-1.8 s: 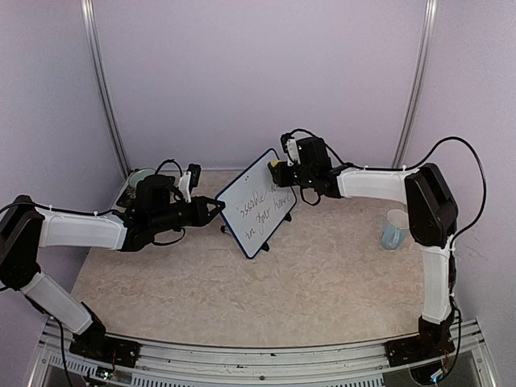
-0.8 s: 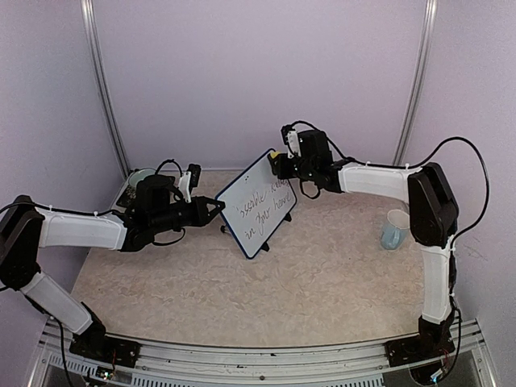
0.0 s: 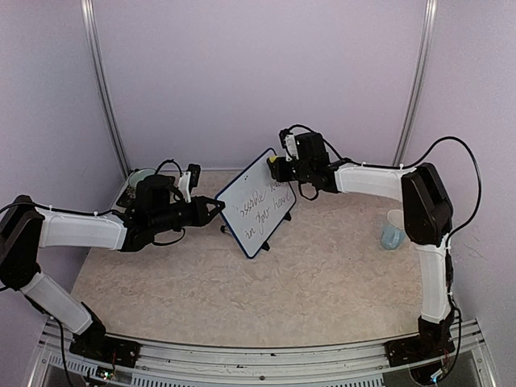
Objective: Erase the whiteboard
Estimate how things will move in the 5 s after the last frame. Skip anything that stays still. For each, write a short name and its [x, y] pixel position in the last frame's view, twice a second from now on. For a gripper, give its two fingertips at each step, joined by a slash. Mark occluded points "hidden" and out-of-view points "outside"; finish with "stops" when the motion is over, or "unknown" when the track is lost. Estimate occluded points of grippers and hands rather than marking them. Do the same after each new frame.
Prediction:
yellow and black eraser: [273, 164] [281, 177] [276, 167] [276, 176] [275, 182] [268, 166] [271, 182] [277, 201] [261, 208] [251, 207] [242, 203]
robot's right gripper: [273, 167]/[278, 166] [278, 182]/[284, 181] [273, 168]/[279, 168] [273, 181]/[278, 181] [272, 188]/[277, 188] [264, 169]/[270, 168] [267, 180]/[272, 180] [278, 208]/[284, 207] [253, 214]/[258, 211] [248, 210]/[253, 207] [236, 205]/[241, 201]

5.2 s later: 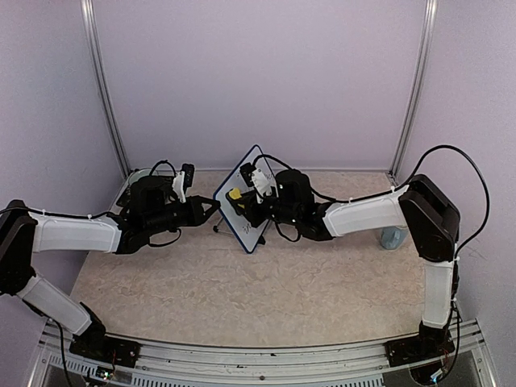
yellow and black eraser: [236, 200] [239, 209] [243, 220] [242, 212] [239, 198] [247, 208] [250, 216] [250, 213] [245, 198] [248, 215] [252, 210]
robot's right gripper: [232, 204]/[237, 200] [235, 214]/[240, 210] [241, 226]/[246, 223] [245, 234]/[250, 230] [235, 190]/[240, 186] [244, 213]/[249, 209] [248, 221]/[252, 218] [249, 221]/[253, 218] [241, 206]/[246, 203] [246, 222]/[251, 219] [250, 217]/[254, 214]

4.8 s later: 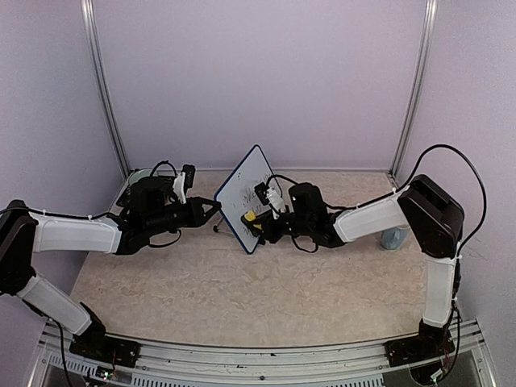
yellow and black eraser: [252, 222] [252, 186] [252, 199] [254, 211] [256, 219] [256, 219] [256, 219] [256, 218] [257, 218] [257, 218] [258, 184]
robot's right gripper: [248, 225]/[253, 222] [248, 189]/[253, 186] [247, 203]/[252, 201] [250, 215]/[254, 212] [253, 225]/[257, 222] [248, 210]/[252, 208] [251, 221]/[256, 218] [246, 194]/[251, 192] [248, 209]/[253, 207] [254, 222]/[258, 220] [254, 183]/[259, 182]

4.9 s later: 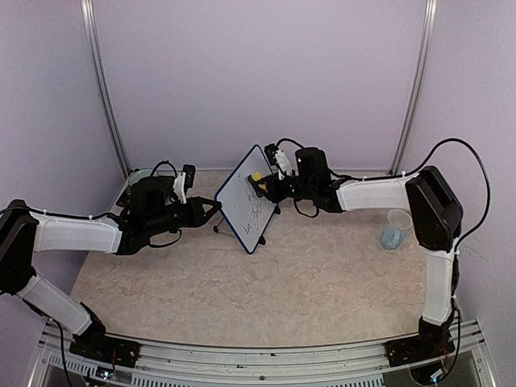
yellow and black eraser: [258, 183] [255, 191] [256, 199] [260, 212] [259, 216] [264, 199] [259, 175] [259, 185] [261, 198] [264, 210] [268, 210]
robot's right gripper: [255, 185]/[259, 183] [251, 194]/[255, 192] [253, 203]/[257, 201] [256, 216]/[260, 214] [256, 219]/[261, 217] [262, 206]/[267, 204] [256, 177]/[261, 176] [254, 190]/[259, 188] [257, 201]/[261, 200] [260, 212]/[265, 211] [266, 212]/[271, 211]

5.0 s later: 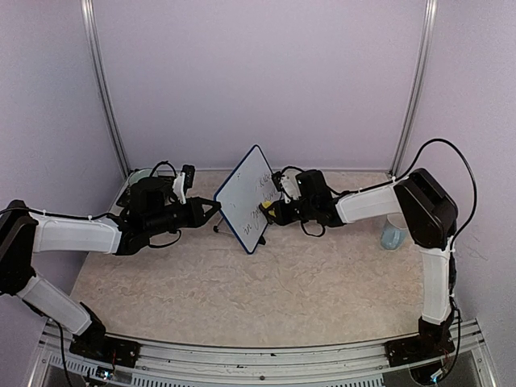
yellow and black eraser: [268, 210] [270, 205] [263, 196] [262, 199] [264, 196] [260, 191] [262, 202] [261, 189] [260, 173] [262, 177] [264, 187]
robot's left gripper: [218, 205]/[219, 205] [218, 205]/[219, 205] [218, 205]/[219, 205] [218, 205]/[219, 205] [217, 205]/[218, 205] [214, 206]/[215, 206] [213, 207]/[214, 206] [205, 203]/[213, 201] [206, 166]/[221, 161] [220, 176]/[233, 173] [228, 174]/[233, 173]
robot's right gripper: [266, 212]/[271, 211] [267, 207]/[272, 206] [255, 188]/[259, 187] [256, 196]/[261, 195] [263, 208]/[267, 207] [254, 184]/[258, 183] [261, 211]/[265, 210] [258, 189]/[262, 188] [256, 171]/[260, 170] [261, 179]/[265, 178] [263, 188]/[267, 186]

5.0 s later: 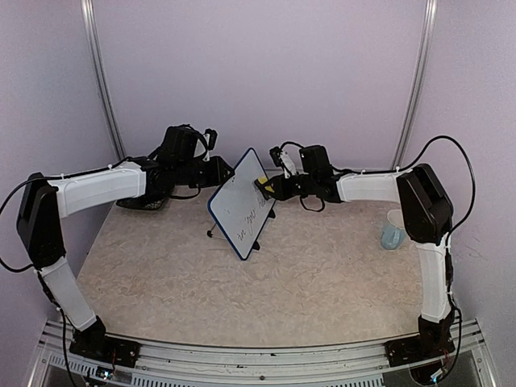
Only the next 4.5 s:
blue-framed whiteboard: [244, 203] [244, 203] [244, 203] [244, 203] [244, 204] [244, 208] [241, 213] [237, 216] stops
yellow and black eraser: [264, 187] [264, 187] [264, 187] [264, 187] [268, 183] [275, 190] [269, 191] [265, 209] [262, 211] [259, 206]
robot's left gripper: [228, 174]/[234, 173] [228, 173]/[236, 171] [228, 172]/[235, 171] [228, 177]/[234, 176] [232, 177]/[233, 177] [238, 180]/[239, 180] [236, 188]/[237, 188] [228, 188]/[229, 189] stops
robot's right gripper: [263, 188]/[267, 186] [263, 188]/[267, 187] [262, 187]/[266, 186] [262, 188]/[267, 186] [264, 187]/[268, 185] [275, 188]/[279, 186] [267, 191]/[272, 189] [258, 208]/[262, 205] [262, 220]/[266, 218] [255, 205]/[260, 202]

